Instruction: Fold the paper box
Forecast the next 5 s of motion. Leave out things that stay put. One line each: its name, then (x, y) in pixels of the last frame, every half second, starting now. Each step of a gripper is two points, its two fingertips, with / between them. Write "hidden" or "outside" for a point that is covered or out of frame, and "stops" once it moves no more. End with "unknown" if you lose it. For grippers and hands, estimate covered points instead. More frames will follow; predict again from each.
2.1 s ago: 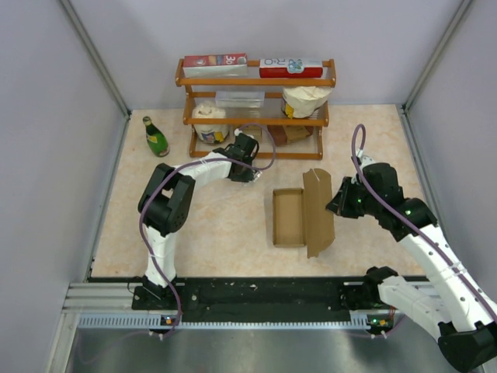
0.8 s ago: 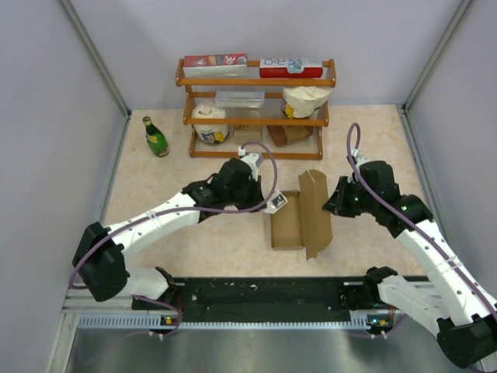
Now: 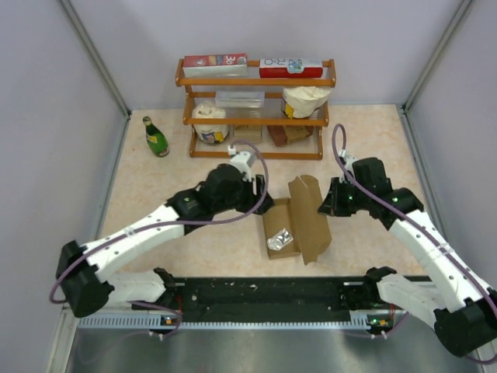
brown cardboard box: (297, 221) (285, 217) (294, 221) (298, 224) (299, 226) (299, 226) (300, 226) (300, 220) (292, 212) (285, 208) (280, 204)
small clear plastic packet: (280, 239) (277, 243) (293, 244) (298, 248) (299, 249) (299, 249) (301, 249) (302, 243) (298, 235) (293, 231) (288, 228)
robot's left gripper: (258, 199)/(274, 202) (224, 168)/(242, 177) (241, 192)/(253, 209) (251, 192)/(260, 212) (263, 197)/(266, 207) (266, 203)/(268, 212) (267, 206)/(267, 208) (268, 203)/(268, 203) (263, 199)/(263, 199) (253, 192)/(253, 192) (249, 191)/(249, 191)
robot's right gripper: (319, 210)/(320, 210) (303, 201)/(303, 201) (302, 198)/(302, 198) (303, 205)/(303, 204) (304, 205)/(304, 205) (304, 205)/(304, 205) (304, 203)/(304, 203) (304, 200)/(307, 194) (315, 195)/(330, 184) (322, 193)/(340, 188) (314, 195)/(328, 189)

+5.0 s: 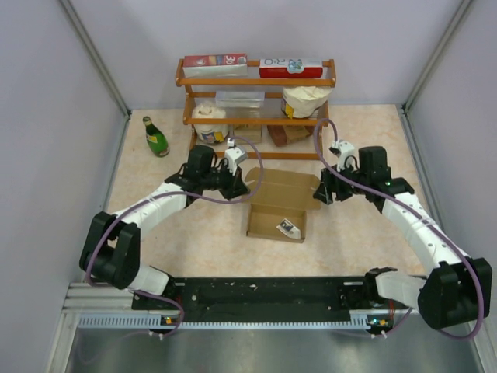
brown cardboard box: (280, 204) (280, 204) (280, 204) (280, 204) (281, 202) (281, 197) (283, 202) (285, 211) (288, 219) (291, 227) (294, 231)
small clear plastic packet: (288, 228) (288, 229) (289, 229) (289, 229) (291, 226) (291, 219) (293, 219) (296, 223) (300, 226) (302, 232) (305, 236)
robot's left gripper: (249, 191)/(249, 191) (250, 190)/(250, 190) (250, 190)/(250, 190) (250, 190)/(250, 190) (252, 192)/(252, 192) (252, 189)/(252, 189) (258, 191)/(259, 192) (261, 200)/(262, 200) (262, 211)/(263, 211) (265, 222)/(267, 222) (267, 230)/(268, 230)
robot's right gripper: (314, 195)/(328, 189) (313, 194)/(320, 191) (312, 199)/(319, 197) (312, 198)/(315, 197) (305, 192)/(308, 191) (305, 189)/(308, 188) (309, 194)/(312, 193) (312, 201)/(314, 200) (312, 211)/(315, 210) (312, 223)/(318, 221) (315, 230)/(327, 228)

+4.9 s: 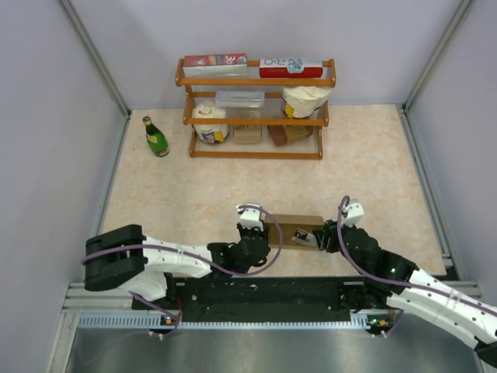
robot's left gripper: (267, 227)/(268, 227) (266, 231)/(267, 231) (268, 230)/(269, 230) (268, 231)/(272, 232) (269, 234)/(280, 237) (276, 251)/(291, 259) (271, 257)/(282, 266) (244, 227)/(264, 236) (245, 224)/(267, 232) (242, 219)/(264, 226) (248, 221)/(271, 230)
robot's right gripper: (314, 230)/(326, 227) (319, 227)/(332, 225) (333, 215)/(345, 213) (310, 214)/(313, 214) (307, 221)/(308, 221) (304, 224)/(306, 223) (305, 231)/(306, 231) (305, 235)/(307, 234) (306, 236)/(307, 236) (312, 222)/(326, 221) (310, 232)/(332, 233)

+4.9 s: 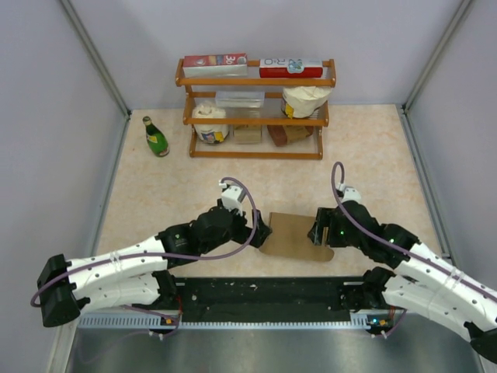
brown cardboard box: (297, 236) (297, 236) (297, 236) (297, 236) (294, 236) (287, 235) (280, 231) stops
robot's left gripper: (248, 221)/(271, 229) (247, 223)/(269, 230) (248, 219)/(248, 219) (256, 229)/(256, 229) (262, 230)/(262, 230) (256, 231)/(256, 231) (246, 215)/(246, 215) (232, 220)/(233, 220) (229, 232)/(241, 233) (238, 243)/(252, 245) (243, 241)/(256, 244)
robot's right gripper: (310, 233)/(330, 234) (313, 228)/(338, 231) (338, 234)/(340, 234) (338, 233)/(338, 233) (326, 233)/(326, 233) (318, 232)/(318, 232) (308, 218)/(308, 218) (320, 220)/(326, 220) (302, 231)/(318, 229) (297, 238)/(312, 235) (297, 241)/(312, 239)

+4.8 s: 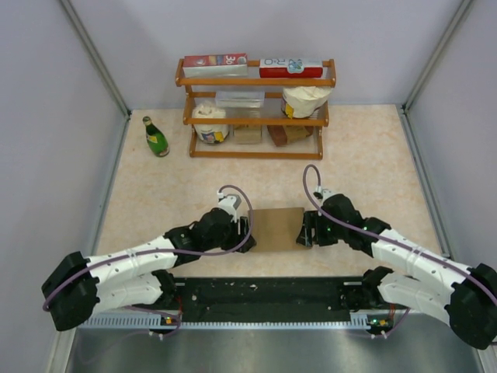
robot's left gripper: (242, 240)/(255, 242) (246, 240)/(260, 243) (249, 240)/(262, 243) (251, 240)/(260, 242) (249, 241)/(258, 243) (251, 242)/(258, 243) (252, 242)/(258, 244) (249, 243)/(256, 245) (249, 243)/(255, 245) (246, 239)/(257, 241) (246, 240)/(258, 243)

